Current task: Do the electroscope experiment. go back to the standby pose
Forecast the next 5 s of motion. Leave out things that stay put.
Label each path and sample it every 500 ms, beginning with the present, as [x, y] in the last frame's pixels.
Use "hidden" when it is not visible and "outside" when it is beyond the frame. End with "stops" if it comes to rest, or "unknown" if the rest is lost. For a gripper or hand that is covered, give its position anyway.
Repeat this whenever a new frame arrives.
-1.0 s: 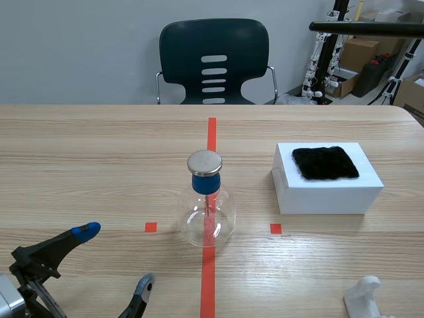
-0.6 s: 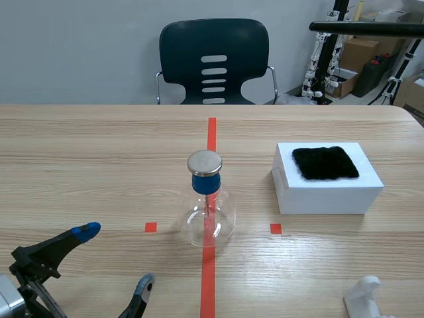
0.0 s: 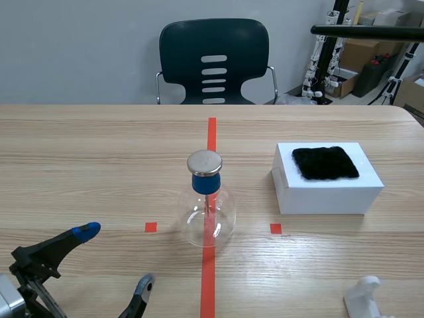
black rubber rod: [370, 32] [358, 65] [336, 148] [325, 205] [316, 221] [317, 215] [320, 210] stops

